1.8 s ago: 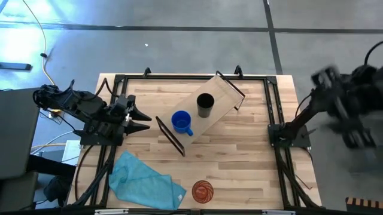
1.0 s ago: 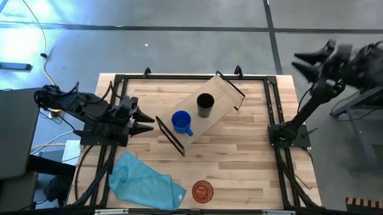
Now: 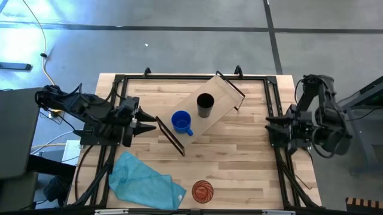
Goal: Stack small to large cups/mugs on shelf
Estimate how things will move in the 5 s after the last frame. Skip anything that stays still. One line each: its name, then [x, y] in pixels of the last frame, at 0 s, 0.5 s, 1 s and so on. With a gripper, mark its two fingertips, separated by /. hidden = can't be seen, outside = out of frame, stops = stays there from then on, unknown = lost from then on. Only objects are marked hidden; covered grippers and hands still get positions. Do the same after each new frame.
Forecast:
robot's left gripper: [157, 121]/[157, 128] [162, 124]/[162, 131] [165, 126]/[164, 133] stops
robot's right gripper: [265, 125]/[266, 118] [266, 148]/[263, 138] [265, 162]/[258, 151] [248, 157]/[241, 148] [235, 157]/[228, 149] [232, 151]/[227, 144] [227, 160]/[224, 154] [221, 170]/[218, 165] [217, 182]/[216, 176] [210, 188]/[210, 181] [208, 184]/[209, 178]

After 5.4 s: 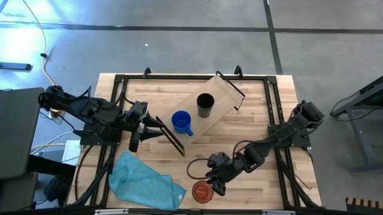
translucent orange tumbler: [202, 192] [203, 192] [205, 189] [211, 185] [219, 168] [230, 142] [241, 117] [239, 93] [232, 84] [227, 85] [226, 87]
robot's right gripper: [206, 183]/[208, 177] [206, 184]/[207, 178] [206, 184]/[207, 180] [208, 178]/[208, 178] [223, 159]/[223, 159] [242, 133]/[242, 133] [250, 111]/[250, 111] [253, 79]/[253, 79] [238, 76]/[238, 76] [232, 77]/[232, 77] [232, 77]/[232, 77]

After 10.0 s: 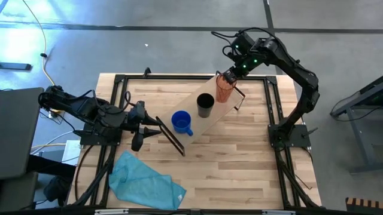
robot's left gripper: [161, 125]/[161, 132] [161, 125]/[161, 132] [161, 125]/[161, 132] [161, 125]/[161, 132] [163, 124]/[163, 132] [165, 119]/[164, 127] [156, 100]/[156, 111] [166, 105]/[167, 113] [168, 107]/[170, 116] [138, 105]/[136, 114] [146, 103]/[144, 111]
robot's right gripper: [230, 77]/[231, 76] [228, 78]/[232, 75] [228, 75]/[232, 72] [240, 71]/[243, 68] [266, 75]/[267, 69] [305, 76]/[305, 68] [303, 89]/[302, 81] [274, 84]/[271, 79] [272, 99]/[269, 93] [271, 101]/[269, 94] [267, 110]/[264, 103]

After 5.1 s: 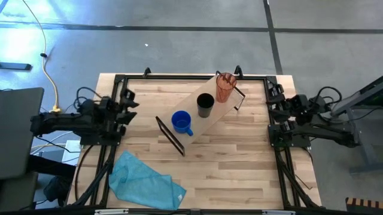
robot's left gripper: [140, 105]/[138, 113] [132, 107]/[130, 115] [132, 108]/[130, 115] [140, 112]/[139, 119] [147, 115]/[147, 122] [149, 118]/[148, 125] [151, 121]/[150, 127] stops
robot's right gripper: [268, 110]/[265, 103] [266, 113]/[264, 106] [266, 121]/[263, 114] [253, 122]/[251, 116] [244, 124]/[243, 118] [240, 127]/[240, 122] stops

